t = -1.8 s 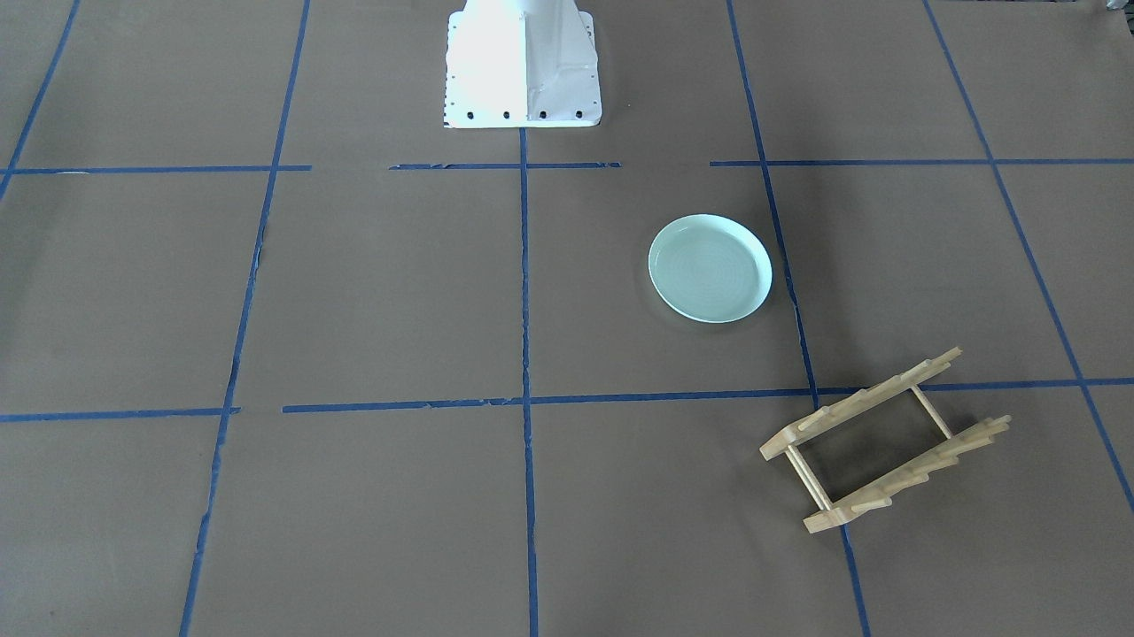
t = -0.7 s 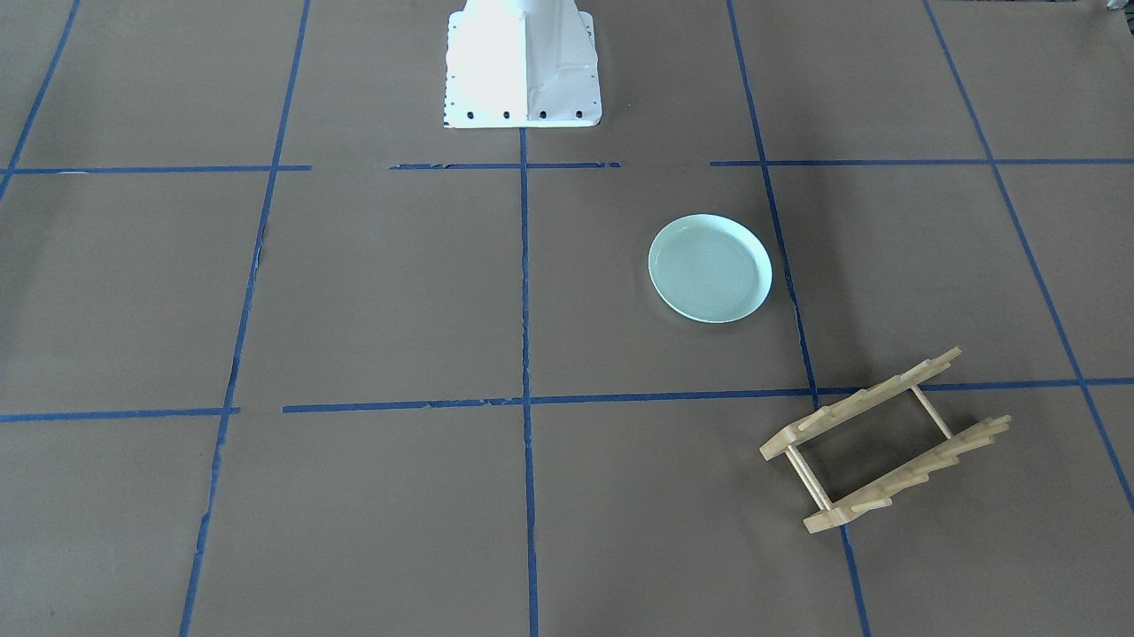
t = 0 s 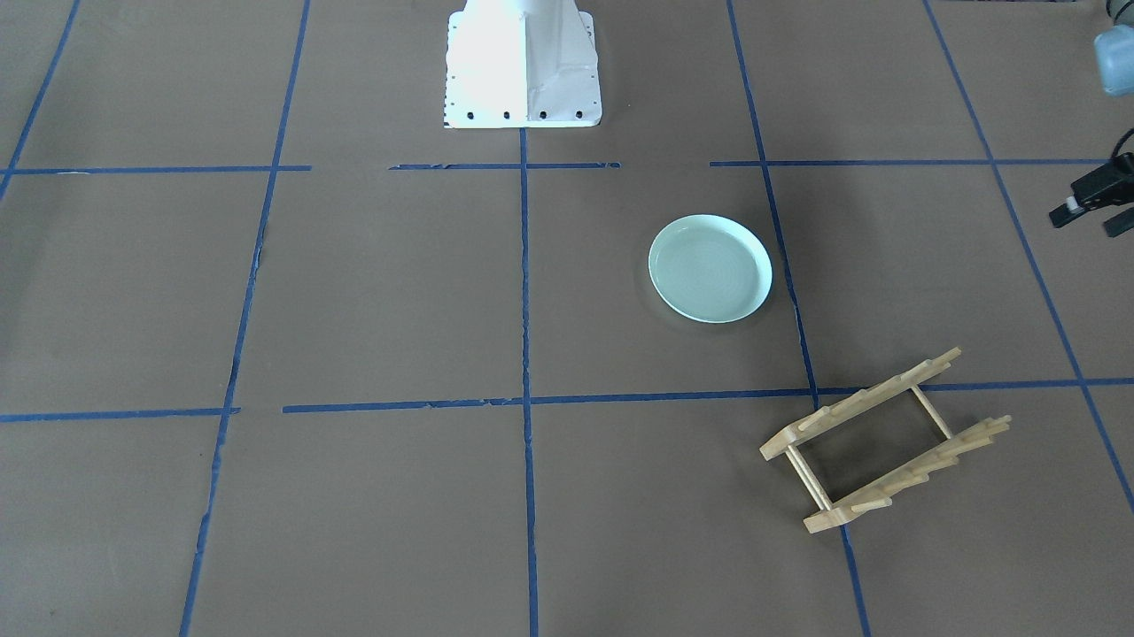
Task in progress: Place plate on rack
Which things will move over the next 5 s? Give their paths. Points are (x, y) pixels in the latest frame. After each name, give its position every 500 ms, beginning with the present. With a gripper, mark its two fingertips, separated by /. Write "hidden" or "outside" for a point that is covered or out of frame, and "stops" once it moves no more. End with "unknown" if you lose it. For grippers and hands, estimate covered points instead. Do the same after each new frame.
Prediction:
pale mint plate: (711, 267) (711, 267) (711, 267) (711, 267) (713, 267) (715, 267) (733, 275) (794, 305) (856, 335) (898, 365) (923, 394)
robot's left gripper: (1105, 235)/(1054, 226) (915, 268)/(864, 277) (756, 287)/(700, 303) (704, 284)/(650, 304) (692, 279)/(646, 298) (680, 277)/(647, 290) (661, 282)/(659, 283) (693, 289)/(691, 289) (803, 303)/(801, 303) (879, 333)/(878, 332) (917, 347)/(916, 345)

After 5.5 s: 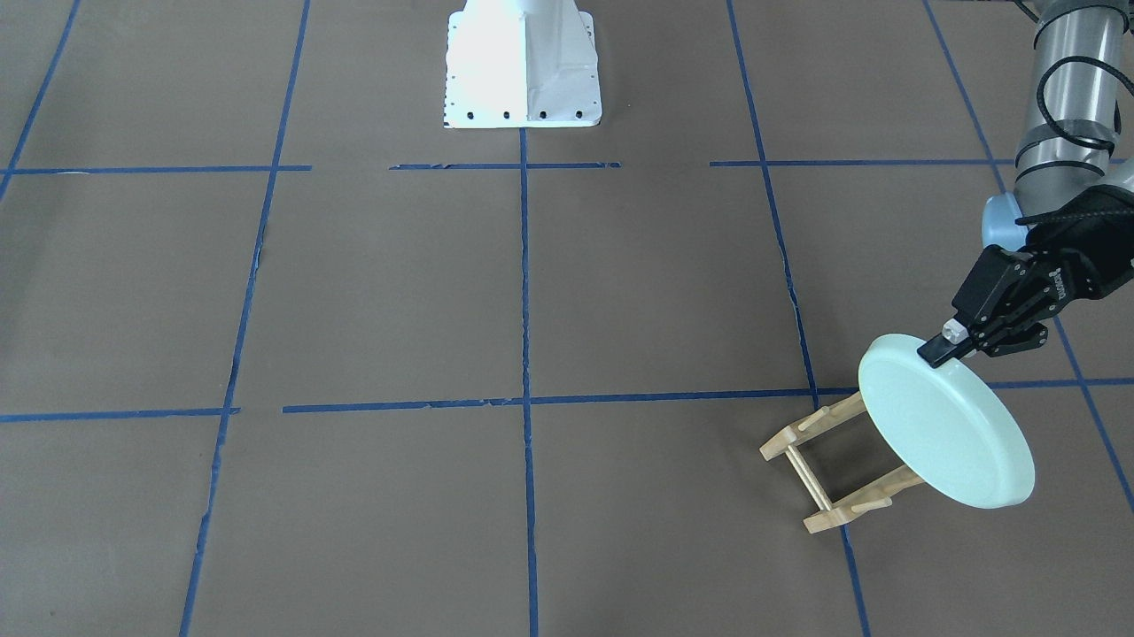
pale mint plate: (946, 421) (942, 435) (936, 445) (921, 448) (905, 449) (891, 449) (882, 447) (873, 446) stops
robot's left gripper: (923, 365)/(922, 363) (918, 381)/(917, 380) (913, 391)/(912, 390) (892, 396)/(891, 395) (869, 399)/(868, 397) (868, 403)/(867, 402) (865, 404)/(863, 401) (888, 415)/(860, 384) (1001, 426)/(964, 392) outside outside

